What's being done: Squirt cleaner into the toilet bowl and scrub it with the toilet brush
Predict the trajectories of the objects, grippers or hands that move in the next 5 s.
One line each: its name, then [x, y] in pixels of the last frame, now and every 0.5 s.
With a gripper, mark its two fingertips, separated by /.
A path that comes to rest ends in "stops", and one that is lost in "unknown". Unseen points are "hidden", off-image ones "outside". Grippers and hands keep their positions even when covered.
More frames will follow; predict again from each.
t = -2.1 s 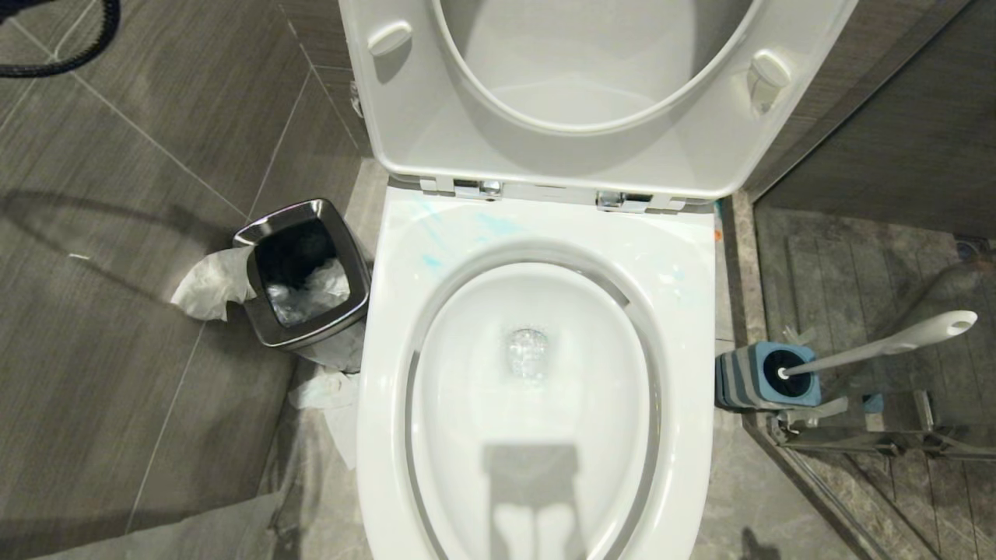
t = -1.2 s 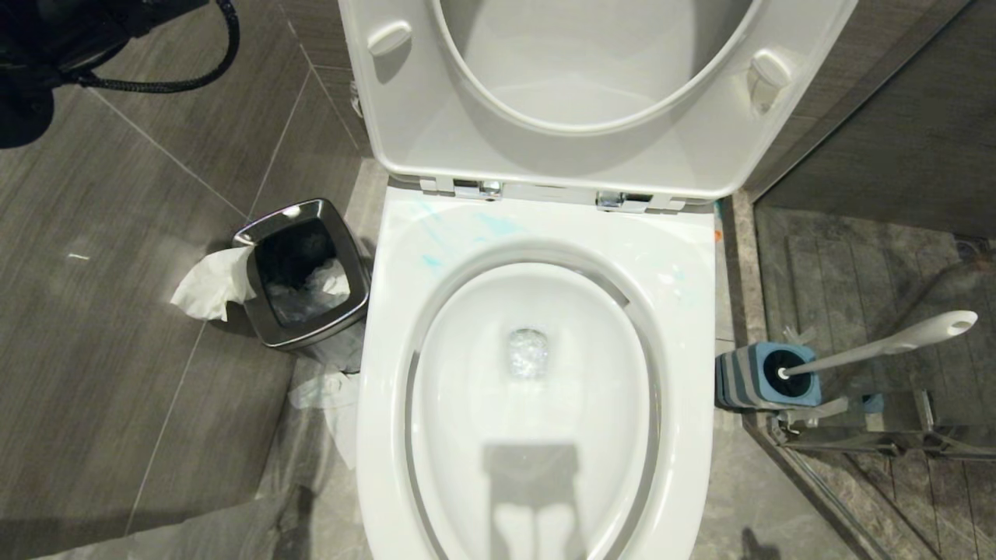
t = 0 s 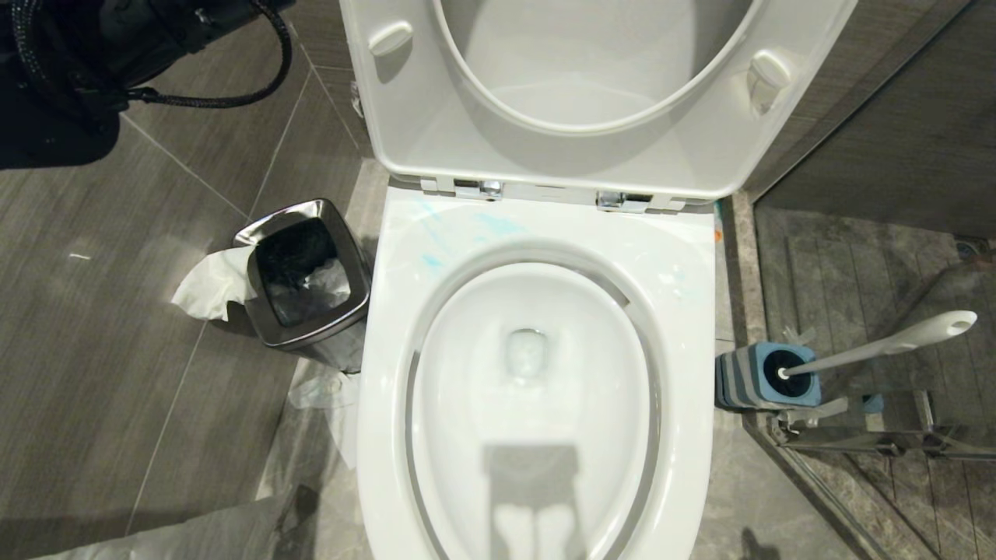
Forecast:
white toilet seat ring: [585, 78] [587, 80] [596, 85] [604, 88] [601, 93] [593, 114] [598, 177] [590, 277] [562, 297] [560, 320] [557, 342]
white toilet lid: [590, 59] [593, 60] [604, 65] [615, 69] [619, 74] [608, 72] [613, 67] [602, 107] [571, 165] [571, 185] [571, 202]

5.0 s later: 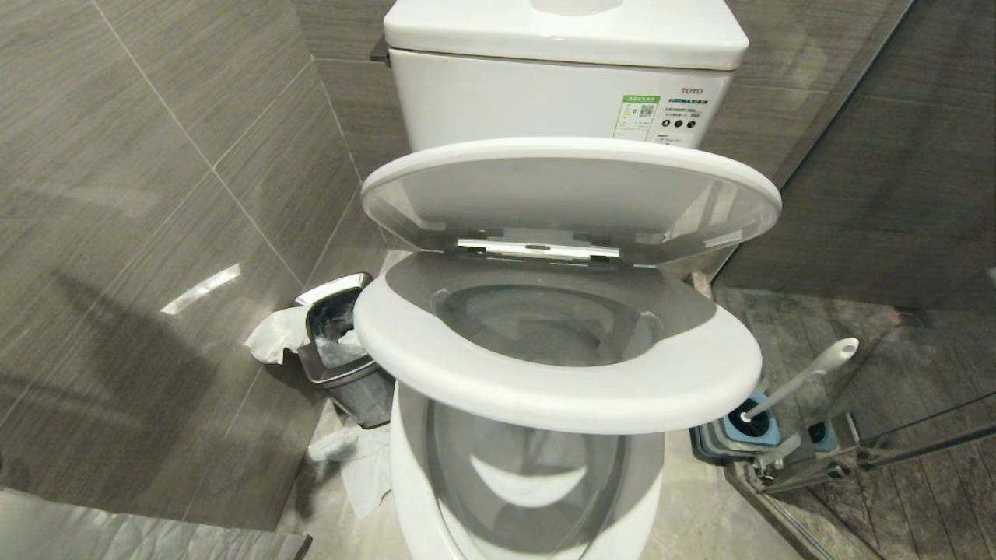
white toilet seat ring: [557, 342] [555, 357] [552, 372] [550, 382] [549, 390] [546, 397] [543, 405] [539, 417] stops
white toilet lid: [571, 202] [570, 219] [570, 235] [566, 251] [563, 283] [559, 338] [553, 386] [544, 410] [536, 415] stops
robot's left gripper: outside outside outside outside [473, 97]/[475, 97] [454, 313]/[456, 315] [459, 425]/[460, 427] [463, 455]/[464, 457] [465, 419]/[466, 421] [458, 448]/[460, 449] [460, 414]/[462, 415]

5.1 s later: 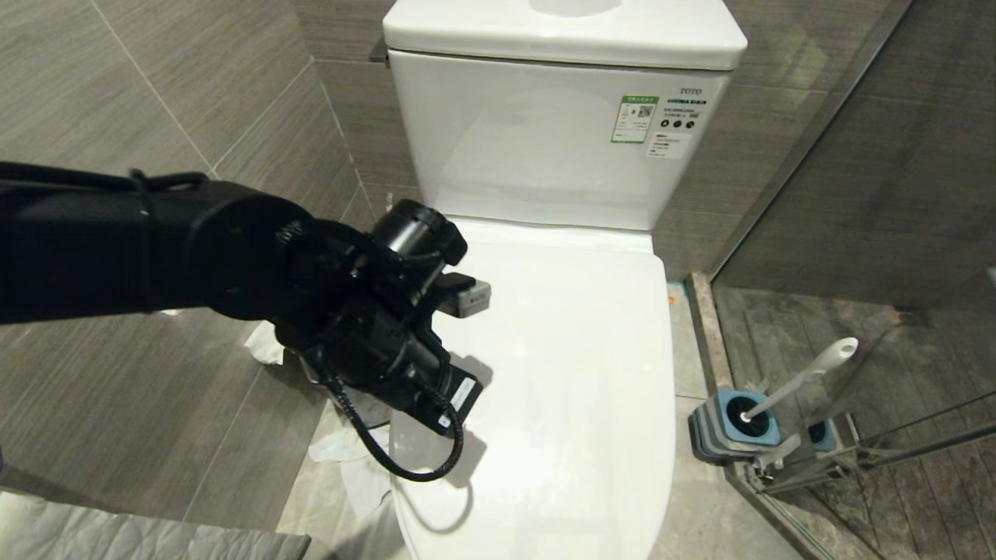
robot's left gripper: [459, 410]/[461, 411] [354, 321]/[356, 322] [121, 129]/[122, 129] outside outside outside outside outside outside stops

